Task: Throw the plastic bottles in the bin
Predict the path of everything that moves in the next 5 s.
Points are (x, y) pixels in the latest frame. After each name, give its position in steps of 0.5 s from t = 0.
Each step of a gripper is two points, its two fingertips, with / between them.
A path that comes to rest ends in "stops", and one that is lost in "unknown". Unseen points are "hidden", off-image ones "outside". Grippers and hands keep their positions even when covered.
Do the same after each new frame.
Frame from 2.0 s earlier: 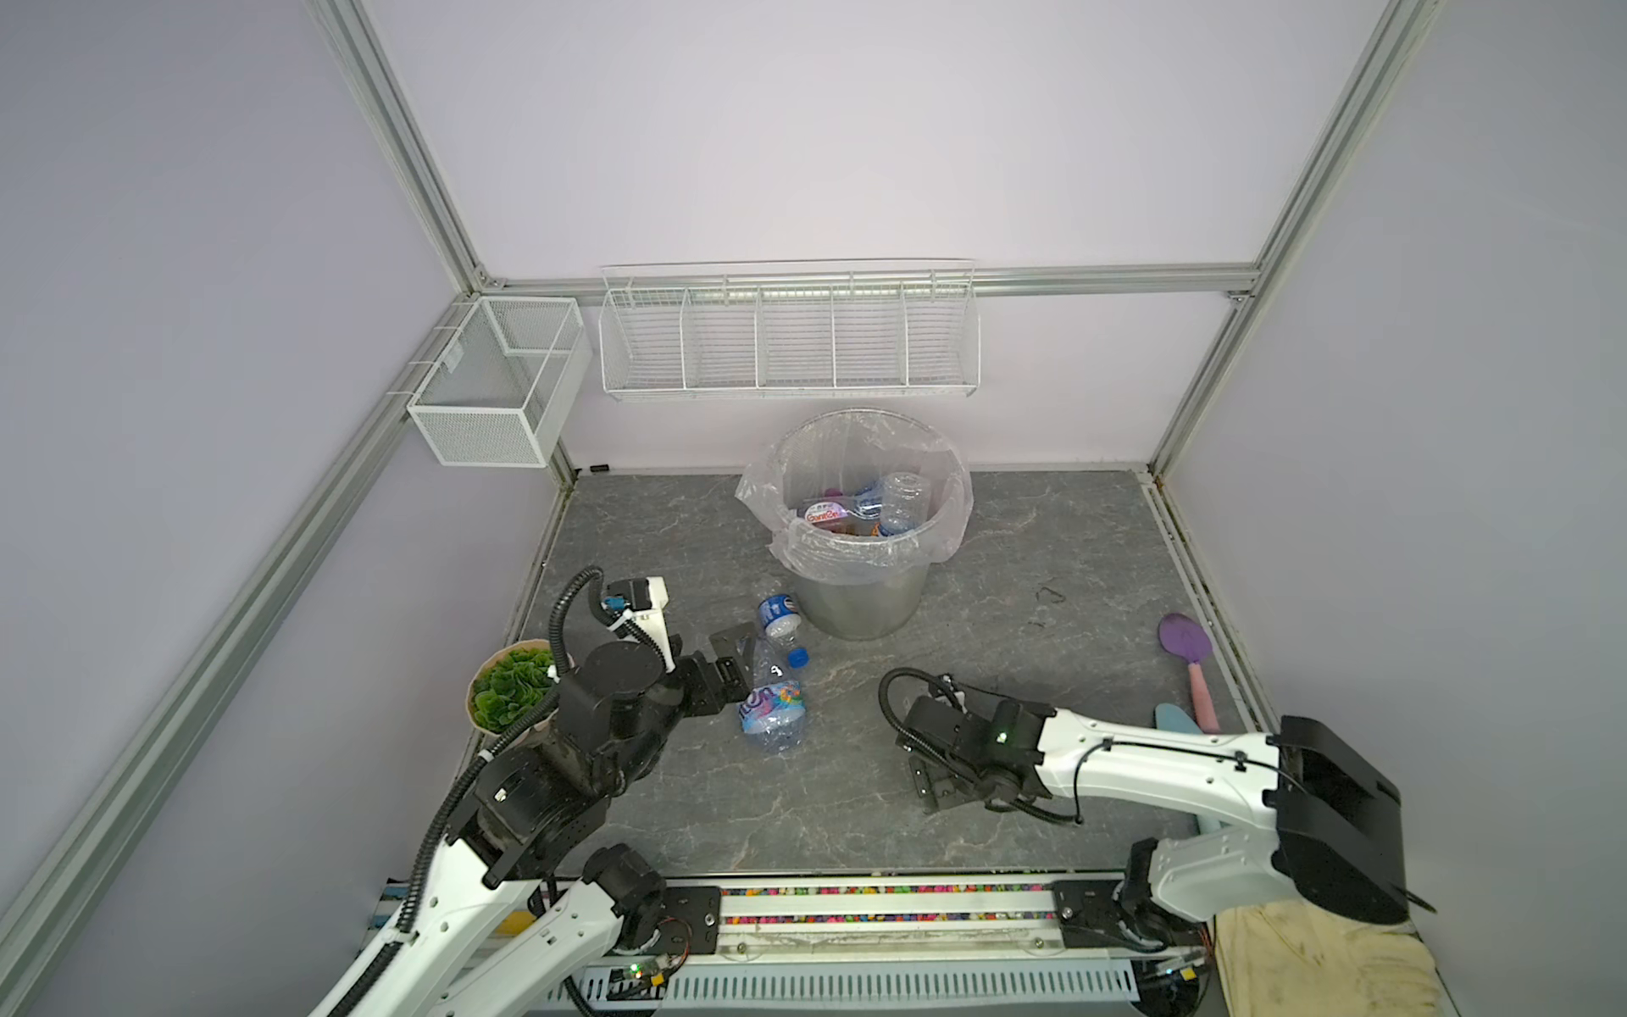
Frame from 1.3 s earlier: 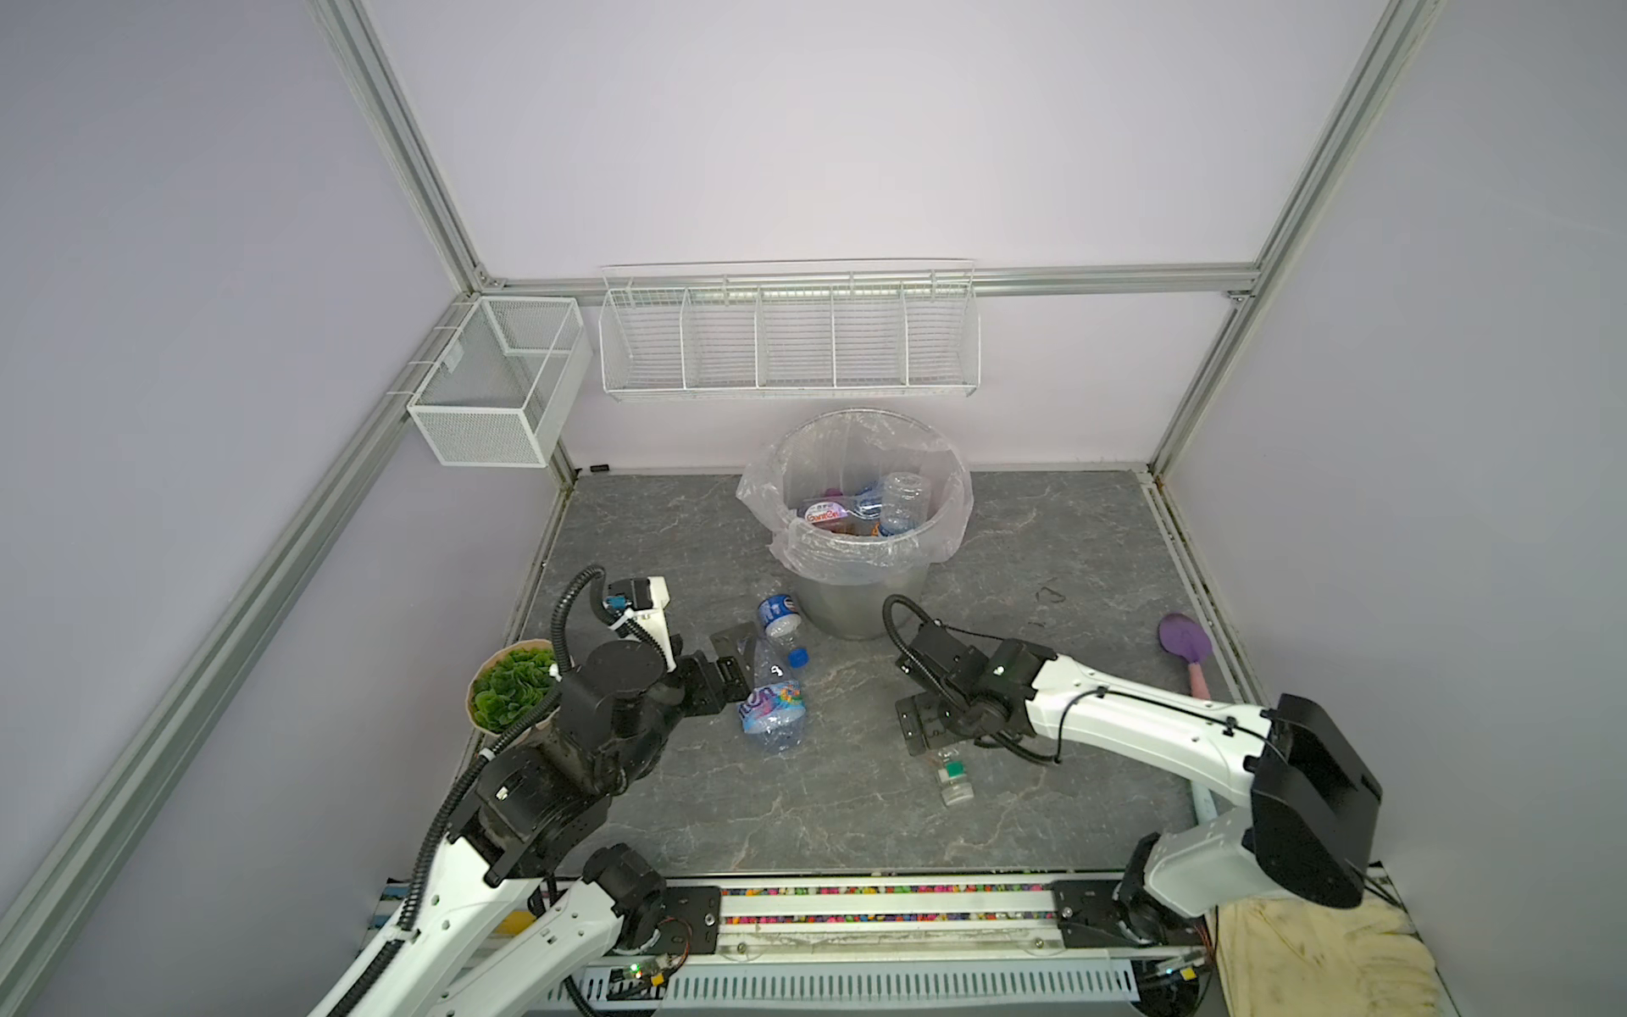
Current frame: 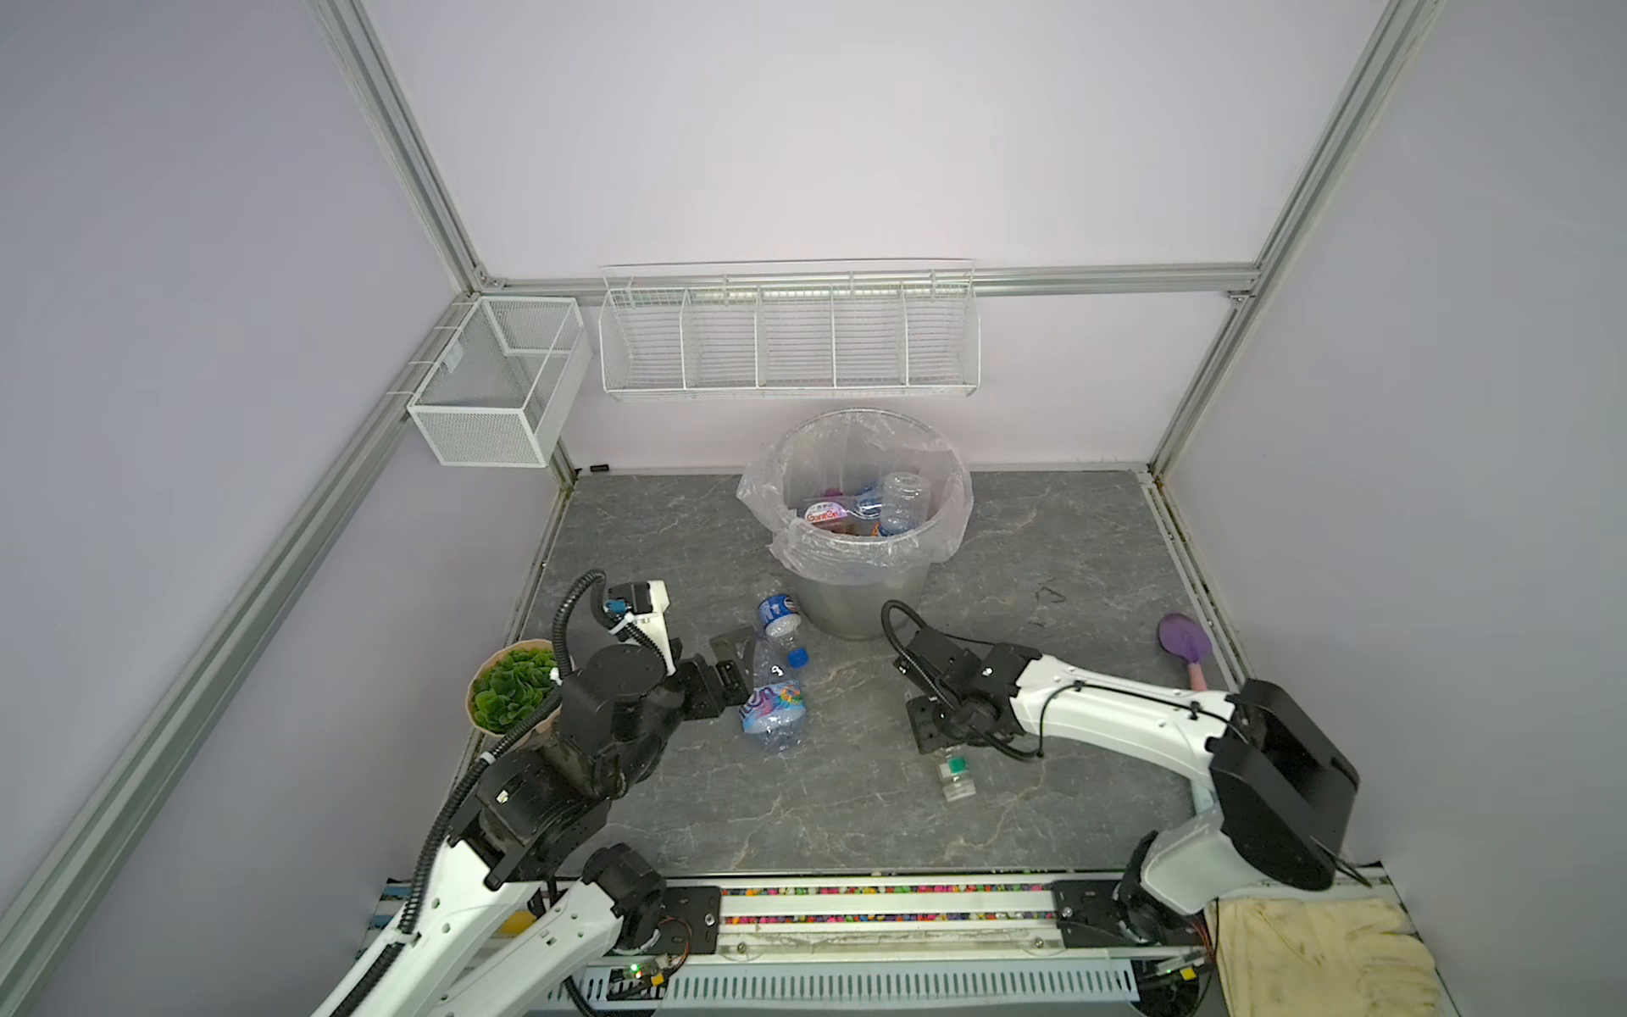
clear bottle with green label: (943, 737) (943, 673) (967, 566) (980, 457) (923, 392) (857, 486) (821, 488) stops
robot's left gripper: (682, 645)/(752, 633) (685, 647)/(754, 635) (690, 649)/(758, 636) (700, 660)/(766, 647) (694, 660)/(759, 647) (676, 672)/(740, 658) (678, 675)/(743, 659) (706, 690)/(771, 671) (708, 710)/(766, 680) (725, 724)/(772, 692) (754, 708)/(786, 684)
robot's right gripper: (917, 732)/(953, 722) (917, 675)/(954, 659) (945, 565)/(987, 542) (942, 465)/(988, 437) (888, 399)/(934, 375) (818, 467)/(873, 453) (863, 415)/(924, 402) (888, 456)/(948, 441) (906, 482)/(965, 464) (923, 498)/(981, 482) (934, 501)/(992, 488)

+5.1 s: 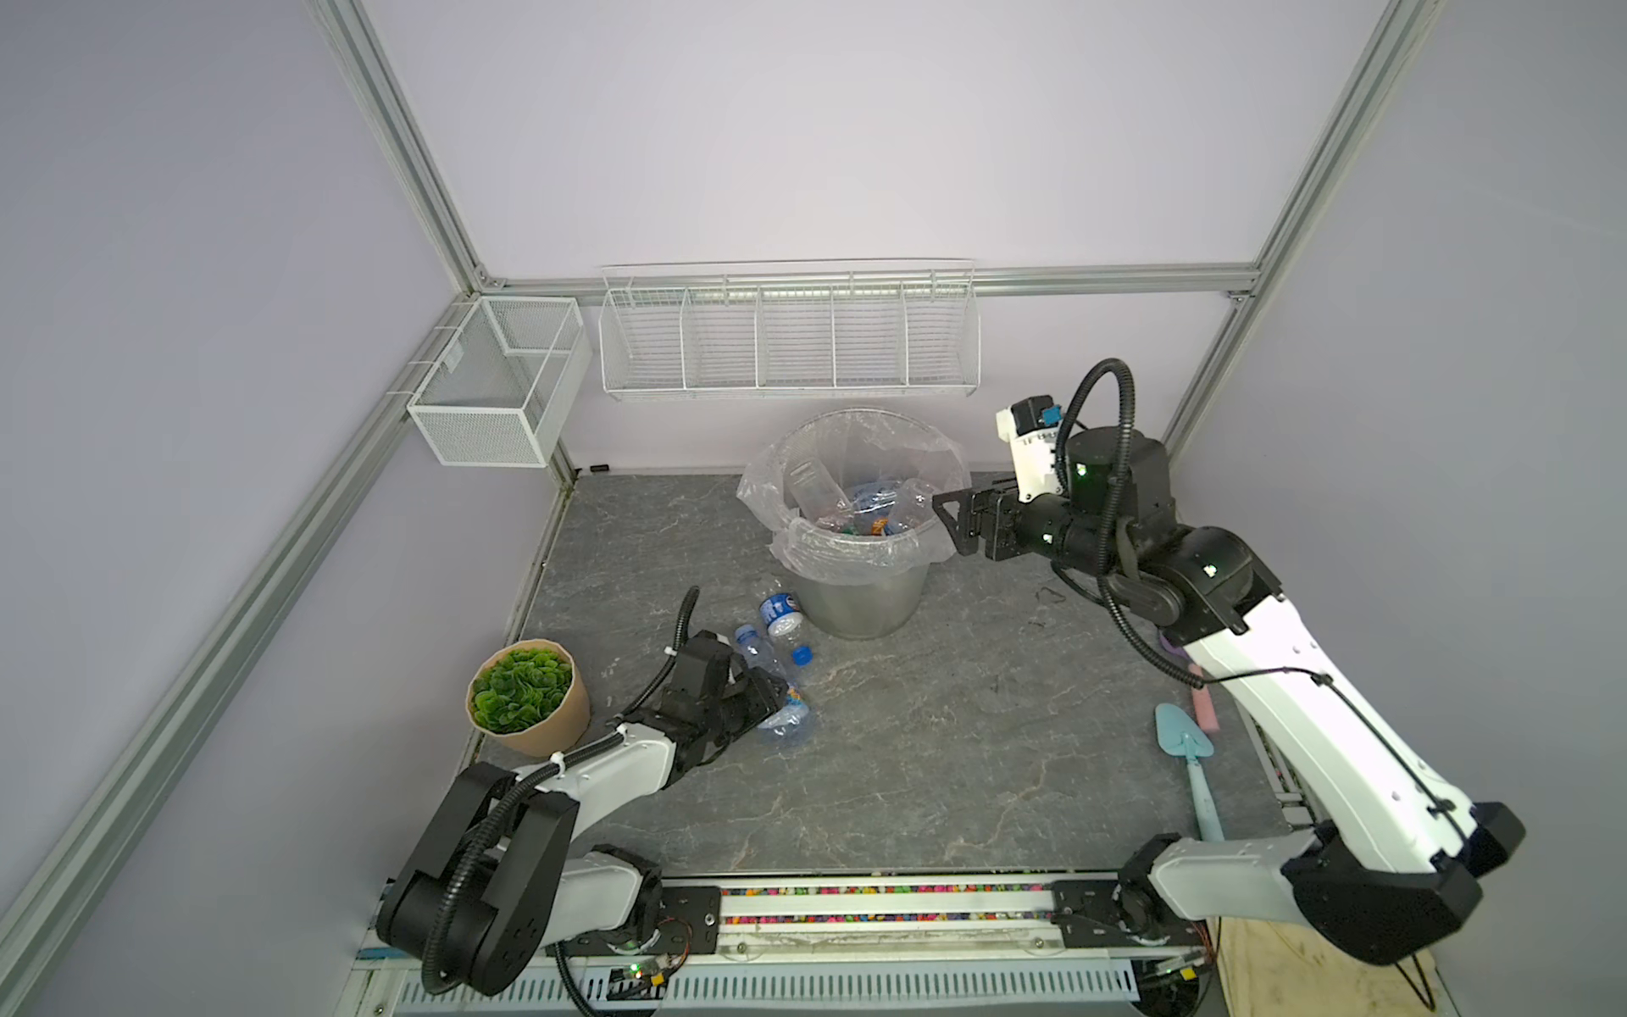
water bottle with colourful label: (773, 689) (752, 684) (714, 620) (671, 536) (649, 440) (677, 388) (766, 370) (874, 471) (859, 498) stops
robot's left gripper: (760, 706)/(784, 688) (748, 700)/(764, 689) (714, 636)/(731, 627) (668, 545)/(689, 538) (656, 451)/(680, 447) (669, 404)/(693, 400) (771, 362)/(794, 360) (794, 438)/(865, 438) (731, 446)/(806, 440) (692, 525)/(750, 498) (713, 585)/(760, 553)
robot's right gripper: (935, 501)/(992, 489) (948, 508)/(1006, 496) (958, 543)/(1014, 532) (970, 588)/(1027, 579) (980, 595)/(1036, 586) (987, 598)/(1044, 590) (992, 601)/(1050, 592) (1005, 599)/(1064, 590) (1010, 600)/(1068, 590) stops

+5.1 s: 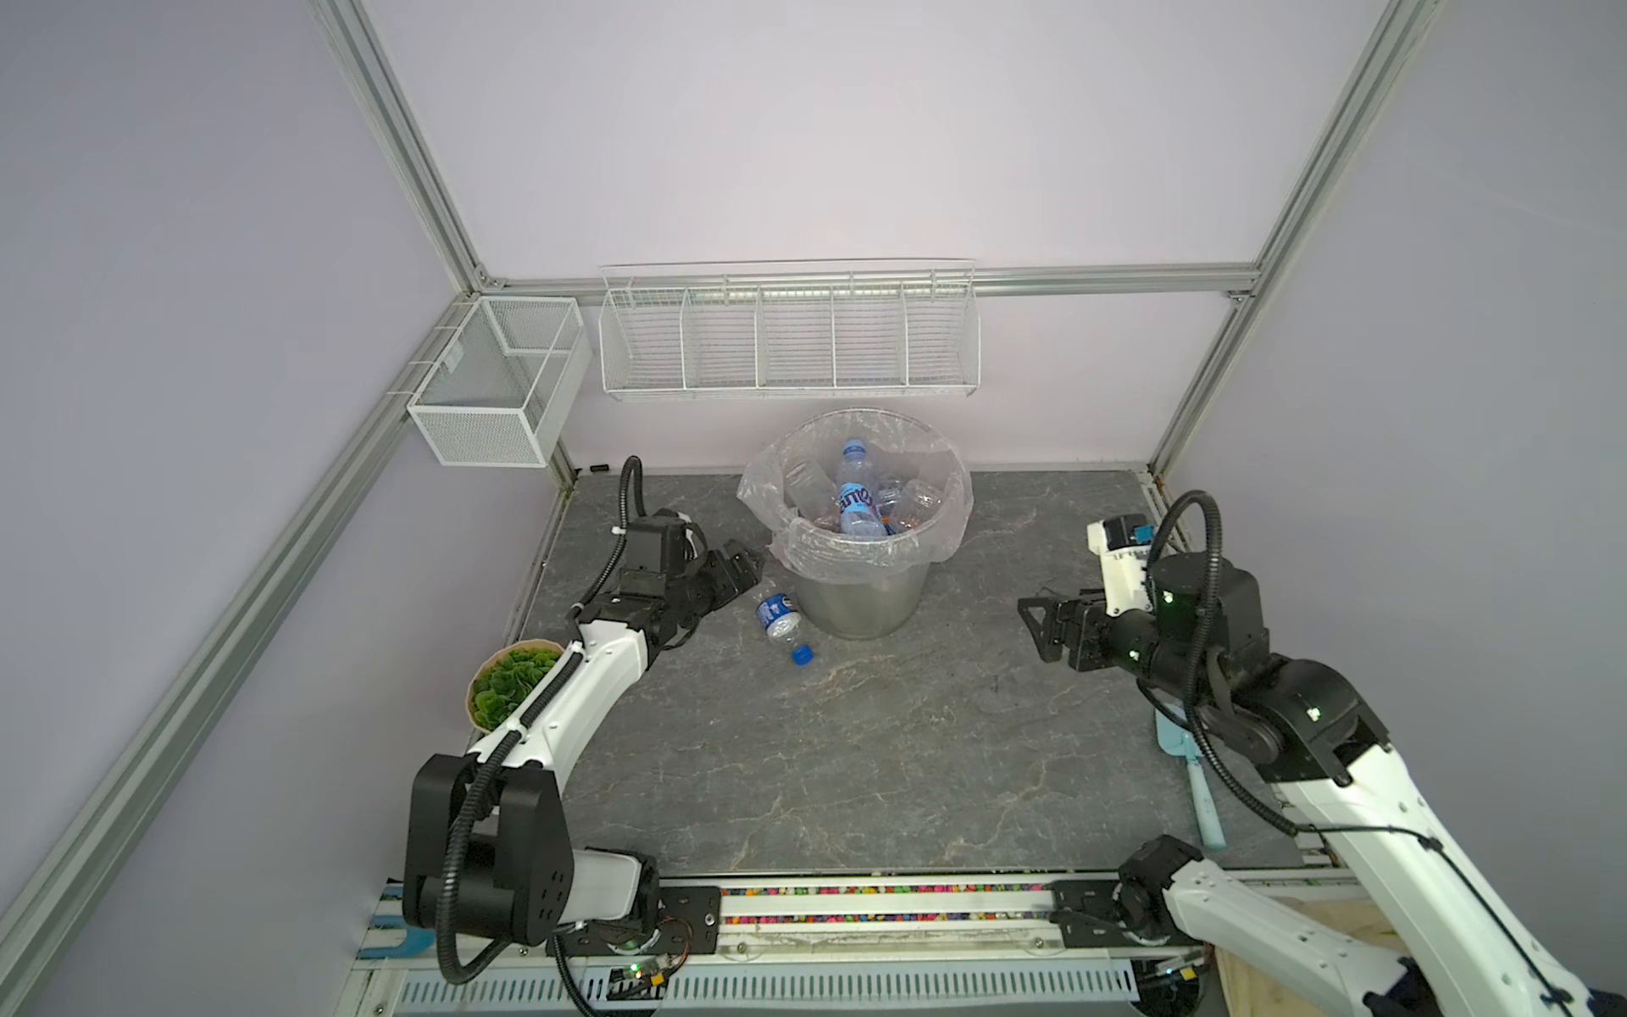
small bottle with blue label: (780, 620) (780, 620) (780, 620) (780, 620) (764, 616) (717, 552) (677, 473) (658, 399) (722, 362) (824, 420) (878, 486)
robot's left gripper: (716, 592)/(762, 560) (726, 615)/(769, 582) (749, 632)/(791, 602) (756, 633)/(796, 606) (762, 620)/(776, 612) (714, 553)/(730, 544) (641, 460)/(661, 453) (658, 395)/(685, 393) (703, 350)/(733, 351) (829, 352)/(855, 355) (816, 394)/(892, 404)

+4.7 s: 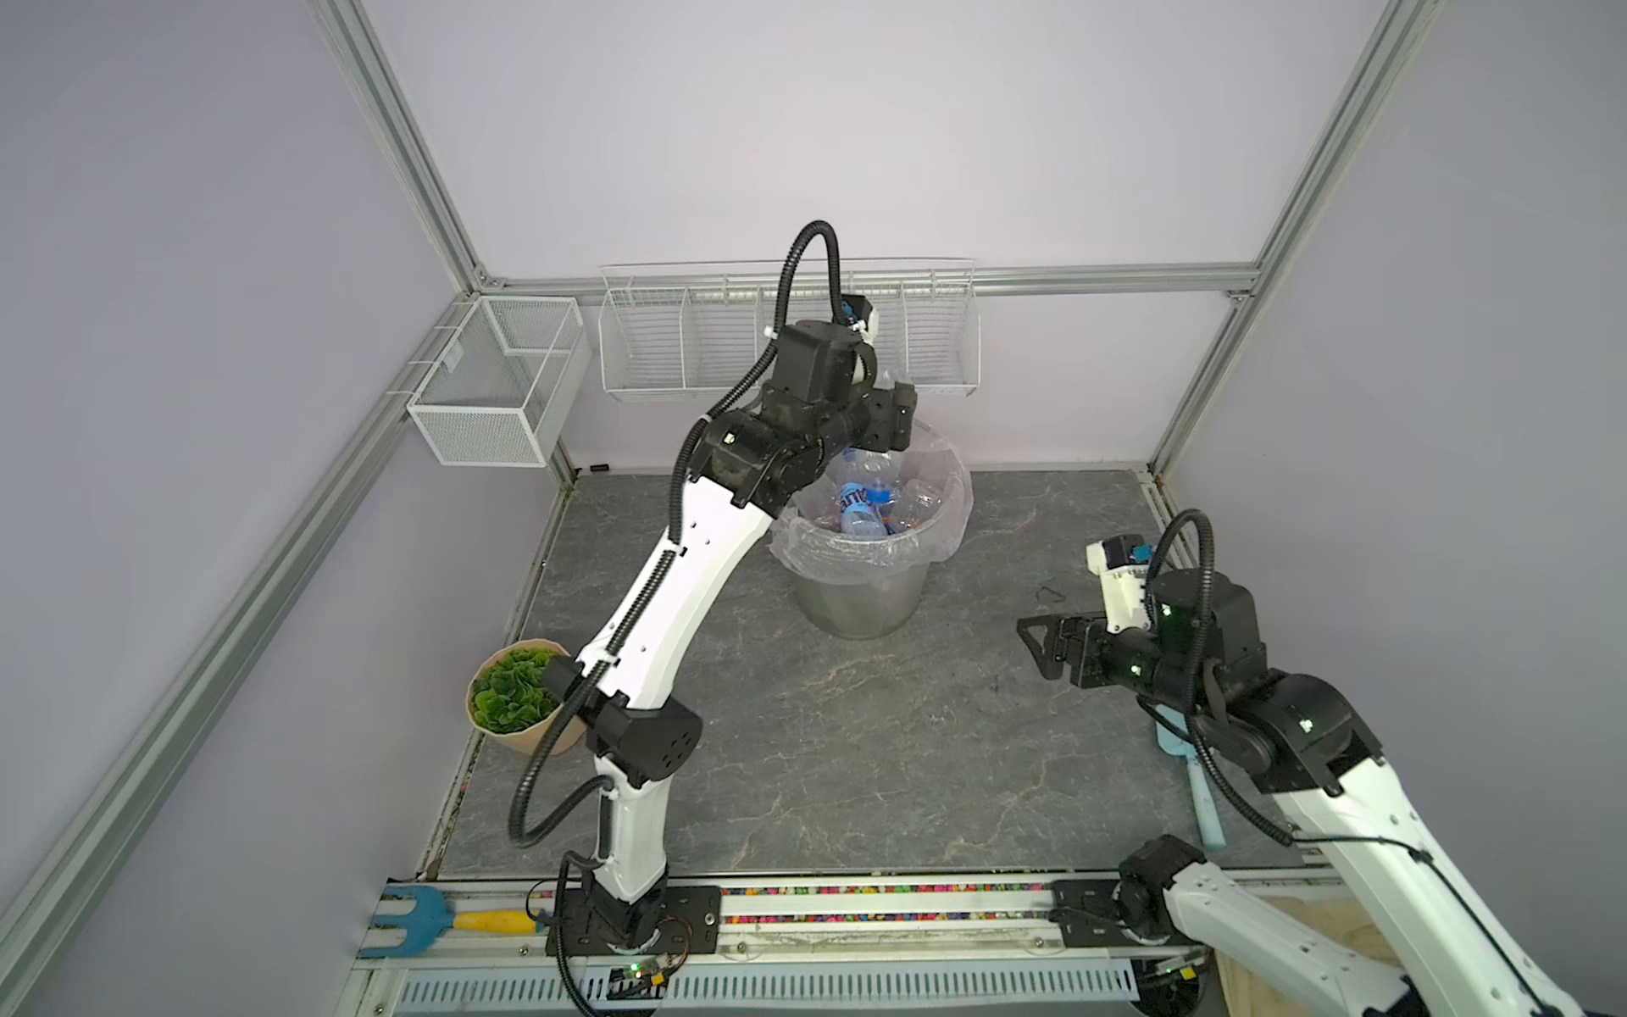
robot's left gripper: (850, 388)/(917, 399) (781, 362)/(864, 368) (757, 426)/(839, 435) (709, 483)/(790, 486) (667, 554)/(747, 552) (619, 617)/(698, 607) (596, 658)/(672, 641) (593, 680)/(666, 659) (592, 679)/(666, 656) (583, 682)/(656, 657) (569, 681)/(640, 649)
robot's right gripper: (1019, 626)/(1074, 621) (1022, 628)/(1078, 623) (1023, 622)/(1081, 619) (1032, 611)/(1093, 608) (1047, 633)/(1113, 630) (1055, 648)/(1121, 647) (1065, 663)/(1131, 665) (1076, 658)/(1144, 662) (1075, 665)/(1141, 670) (1092, 658)/(1159, 670) (1104, 649)/(1170, 666)

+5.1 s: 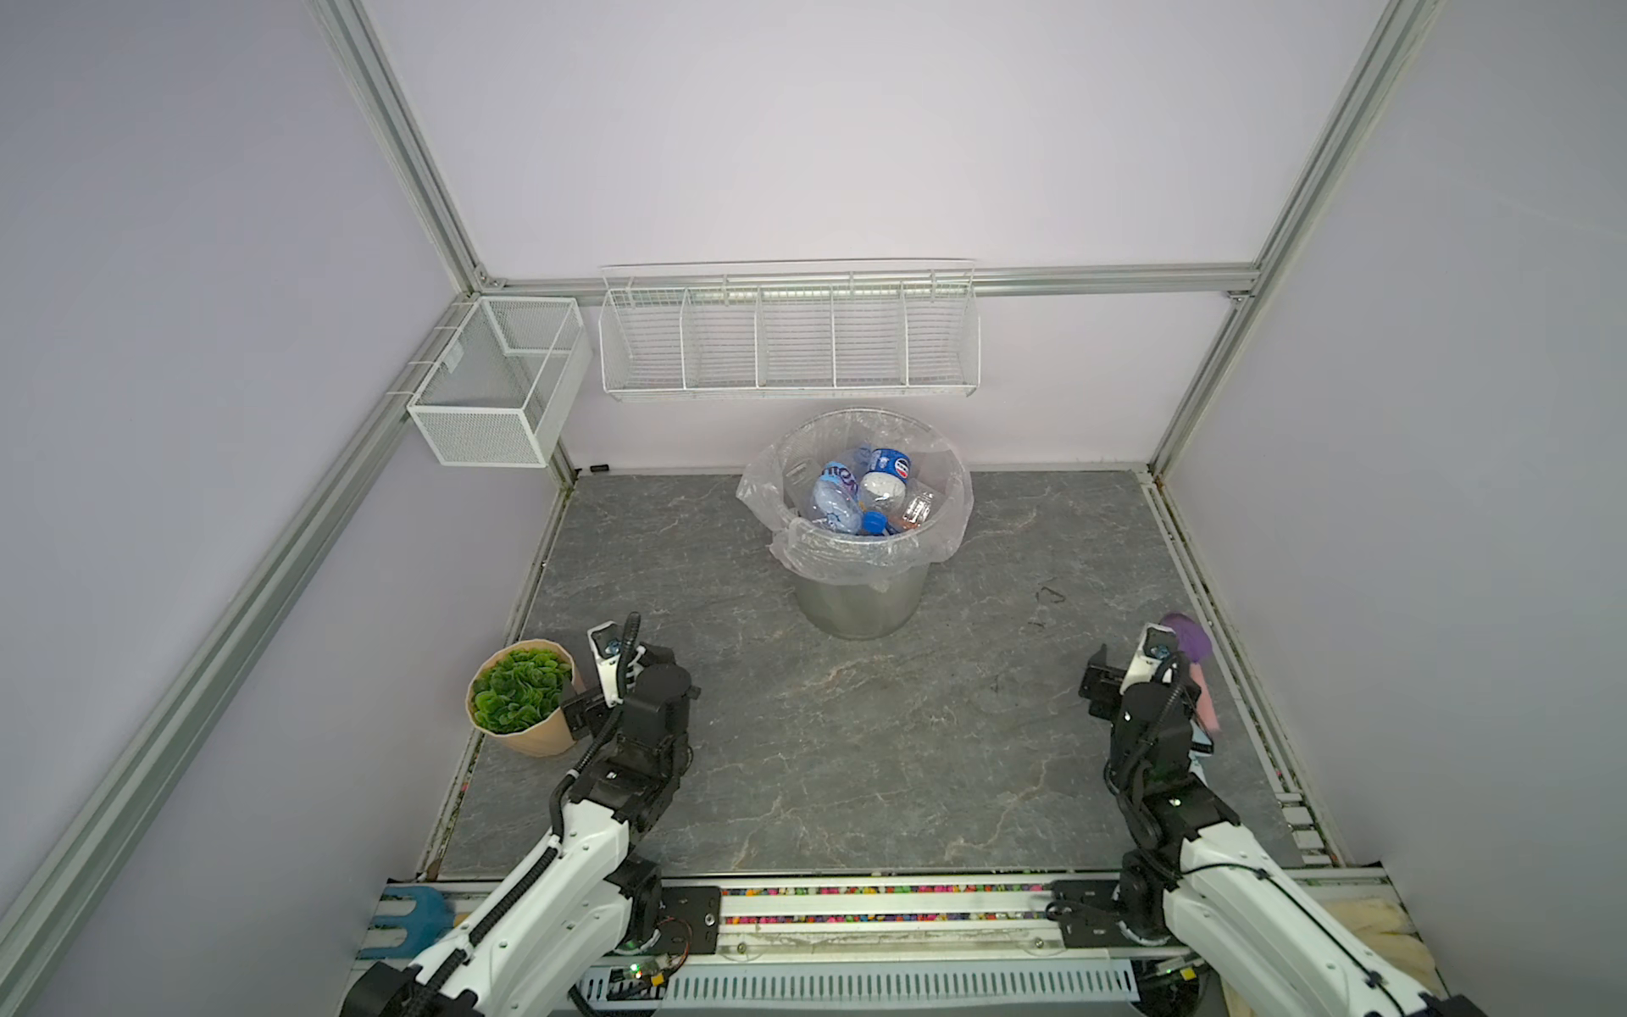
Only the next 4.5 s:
robot's left gripper: (568, 681)/(639, 649) (567, 671)/(637, 636) (575, 656)/(643, 626) (571, 646)/(637, 615) (576, 635)/(642, 603) (592, 640)/(659, 614) (615, 629)/(683, 616) (598, 598)/(663, 581) (614, 599)/(678, 587) (616, 599)/(680, 589)
robot's right gripper: (1103, 648)/(1169, 664) (1097, 637)/(1162, 653) (1087, 632)/(1151, 645) (1079, 627)/(1143, 637) (1100, 620)/(1163, 636) (1093, 624)/(1154, 638) (1061, 610)/(1120, 612) (1073, 599)/(1131, 605) (1061, 604)/(1117, 605) (1054, 605)/(1108, 605)

